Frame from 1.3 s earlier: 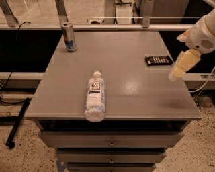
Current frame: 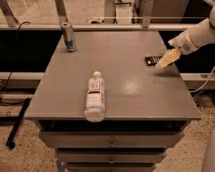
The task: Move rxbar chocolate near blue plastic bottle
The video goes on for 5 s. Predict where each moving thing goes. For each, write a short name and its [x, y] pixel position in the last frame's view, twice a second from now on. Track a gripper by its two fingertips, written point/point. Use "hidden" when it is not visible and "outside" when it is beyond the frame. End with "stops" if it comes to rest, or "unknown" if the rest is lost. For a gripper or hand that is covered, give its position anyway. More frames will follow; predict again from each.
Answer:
robot gripper: [157, 68]/[169, 42] [156, 69]/[167, 46] [155, 68]/[162, 52] [153, 61]/[157, 52] [155, 53]/[156, 48] [158, 46]/[156, 43] [158, 46]/[156, 43] [156, 48]/[155, 45] [153, 53]/[158, 42] [150, 59]/[163, 39] [152, 62]/[167, 42]

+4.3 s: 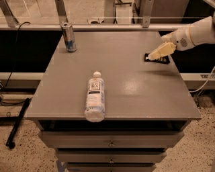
black rxbar chocolate bar: [157, 58] [157, 58] [157, 58] [156, 58] [155, 58] [152, 53] [150, 47] [146, 45] [136, 39] [125, 36] [116, 39]
robot gripper: [149, 58]/[162, 38] [151, 61]/[165, 41] [152, 63]/[163, 46] [152, 63]/[158, 51] [153, 61]/[156, 53] [151, 55]/[154, 47] [148, 50]/[151, 41] [144, 47]/[147, 39] [135, 41]/[137, 32] [123, 39]/[126, 29] [115, 41]/[118, 32]

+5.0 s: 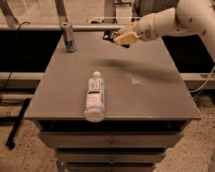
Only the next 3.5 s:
black rxbar chocolate bar: [116, 39] [115, 49] [115, 58] [116, 64] [117, 67] [117, 71] stops
robot gripper: [115, 41]/[118, 32] [114, 51]/[117, 42] [113, 61]/[116, 51] [114, 67]/[117, 57] [116, 69]/[118, 59] [117, 77]/[125, 54] [124, 79]/[134, 51] [139, 72]/[149, 47]

